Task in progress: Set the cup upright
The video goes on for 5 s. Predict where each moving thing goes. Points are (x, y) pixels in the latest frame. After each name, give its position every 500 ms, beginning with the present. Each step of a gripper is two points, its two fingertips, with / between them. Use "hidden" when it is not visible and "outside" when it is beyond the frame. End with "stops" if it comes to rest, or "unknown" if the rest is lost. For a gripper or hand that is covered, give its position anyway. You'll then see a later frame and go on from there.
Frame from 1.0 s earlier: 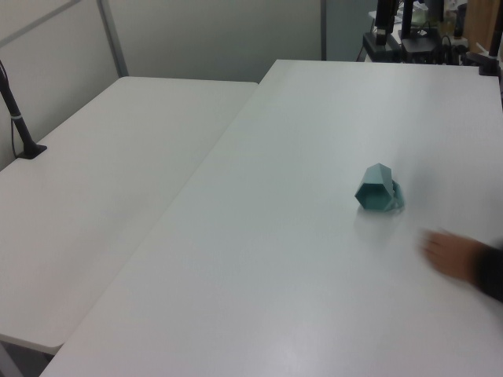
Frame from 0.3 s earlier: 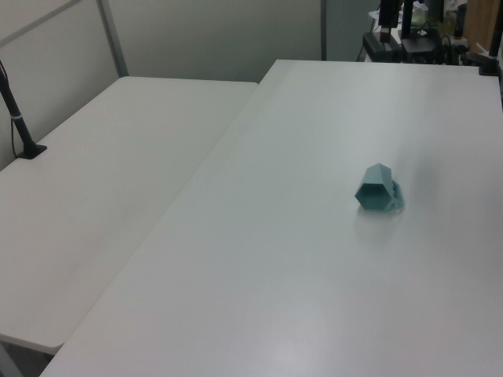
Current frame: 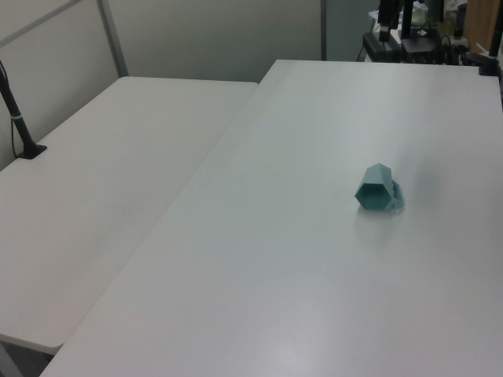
teal hexagonal cup: (378, 188) (378, 188) (378, 188) (378, 188) (378, 188) (378, 188) (378, 188) (378, 188) (377, 188) (376, 187) (366, 167)
gripper: (392, 28)/(383, 40) (387, 39)/(376, 57) (387, 85)/(376, 117) (375, 129)/(364, 167) (378, 151)/(372, 190) (375, 167)/(372, 205) (372, 161)/(368, 198) (375, 163)/(372, 198) (374, 171)/(373, 184) (375, 170)/(374, 174) (367, 153)/(367, 157)

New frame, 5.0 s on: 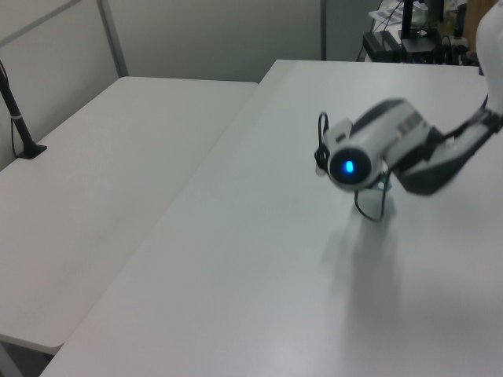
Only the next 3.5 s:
teal hexagonal cup: (368, 169) (353, 144) (353, 145) (352, 142) (351, 155) (351, 160) stops
gripper: (368, 156)/(367, 159) (357, 131)/(356, 135) (357, 135)/(356, 137) (358, 134)/(356, 136) (357, 149)/(355, 150) (358, 155)/(356, 156) (360, 146)/(348, 155) (354, 91)/(334, 101)

